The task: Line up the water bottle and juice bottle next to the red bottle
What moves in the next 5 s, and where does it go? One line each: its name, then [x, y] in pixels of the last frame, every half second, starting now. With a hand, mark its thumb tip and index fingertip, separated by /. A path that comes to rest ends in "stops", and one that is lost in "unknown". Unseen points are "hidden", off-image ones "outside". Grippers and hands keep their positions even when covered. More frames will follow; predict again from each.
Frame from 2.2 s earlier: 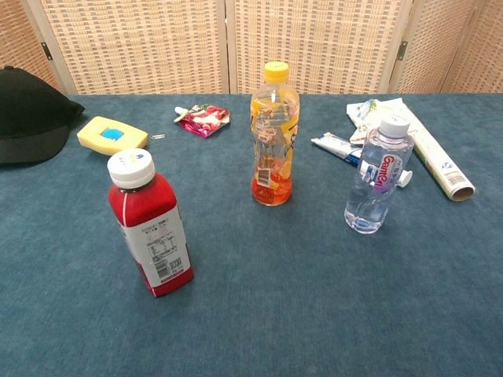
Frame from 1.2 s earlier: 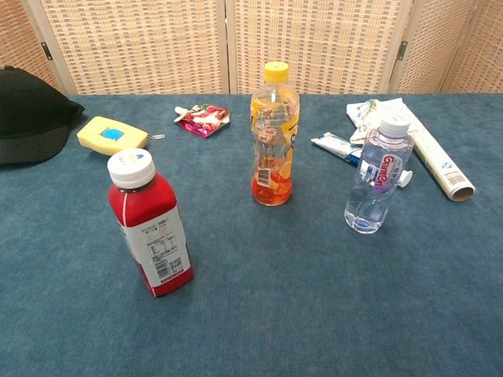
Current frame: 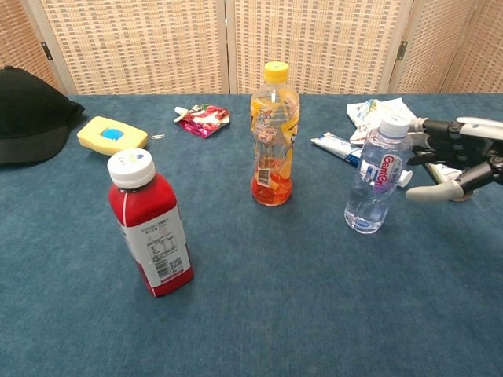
clear water bottle with white cap: [378, 176] [378, 175] [372, 172] [329, 184] [275, 207] [246, 226] [244, 233] [237, 233] stops
right robot hand: [407, 195]/[385, 126] [384, 188]/[365, 148] [376, 186]/[355, 146] [335, 203]/[305, 163] [279, 228]/[257, 177] [248, 249]/[228, 194] [276, 249]/[249, 185] [344, 229]/[304, 149] [376, 197]/[351, 124] [308, 176]/[300, 117] [271, 163]/[270, 113]

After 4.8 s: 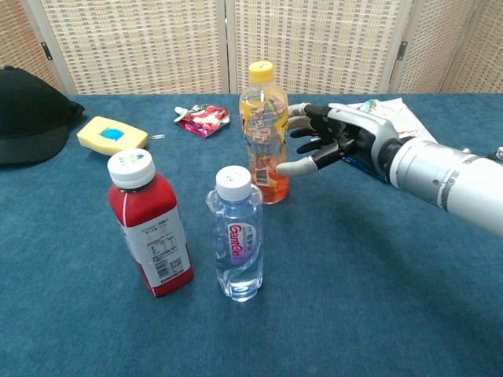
orange juice bottle with yellow cap: [266, 134] [270, 132] [270, 130] [284, 115] [331, 141] [336, 182] [333, 201] [330, 211] [338, 213] [349, 215] [351, 216]
right robot hand: [277, 169]/[274, 114] [263, 155]/[264, 112] [255, 142]/[261, 112] [268, 123]/[270, 97] [319, 160]/[299, 123] [325, 205]/[299, 162] [324, 226]/[296, 181] [322, 238]/[292, 196] [330, 241]/[296, 160] [417, 183]/[380, 90] outside

